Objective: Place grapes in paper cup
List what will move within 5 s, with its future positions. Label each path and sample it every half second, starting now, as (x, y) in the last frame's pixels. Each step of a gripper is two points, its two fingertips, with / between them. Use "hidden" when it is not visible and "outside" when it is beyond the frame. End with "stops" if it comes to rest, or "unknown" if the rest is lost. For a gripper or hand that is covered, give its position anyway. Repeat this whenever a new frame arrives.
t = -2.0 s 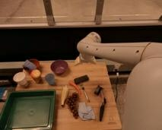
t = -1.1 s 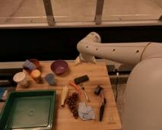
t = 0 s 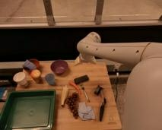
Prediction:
bunch of dark red grapes: (73, 104) (73, 104) (73, 104) (73, 104) (73, 104) (73, 104) (73, 105) (73, 105) (74, 104) (76, 96) (78, 89)
robot's right gripper: (76, 65)/(93, 63) (74, 71)/(91, 67) (67, 86)/(84, 80) (65, 92)/(82, 86) (63, 94)/(79, 87) (62, 103)/(78, 96) (63, 106)/(79, 100) (67, 104)/(81, 98) (71, 103)/(76, 101) (74, 99)/(75, 99) (77, 91)/(78, 91)

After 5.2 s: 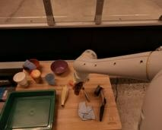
bunch of dark red grapes: (78, 85) (76, 68) (68, 55) (62, 51) (61, 51) (51, 50) (38, 51) (28, 56) (25, 59) (23, 61) (21, 63)
robot's right gripper: (78, 85)/(79, 84) (79, 65)/(80, 65) (68, 52)/(69, 52) (62, 49)/(63, 48) (62, 49)/(63, 48) (54, 47)/(55, 46) (38, 47)/(39, 46) (27, 51)/(28, 51) (20, 56)/(21, 55) (19, 58)/(20, 57) (18, 60)/(18, 59)

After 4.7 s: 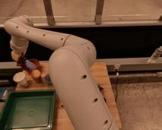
bunch of dark red grapes: (22, 61) (20, 64) (19, 65) (18, 65) (17, 66) (16, 67) (14, 68) (15, 71) (17, 73) (18, 74) (19, 75)
robot's right gripper: (19, 58)/(20, 58) (17, 61)/(18, 60) (15, 63)/(16, 62) (14, 63)/(14, 62) (14, 63)/(15, 62) (13, 64)/(14, 63) (11, 66)/(12, 65) (11, 71)/(14, 68) (9, 75)/(19, 66) (8, 76)/(20, 65) (8, 75)/(20, 64)

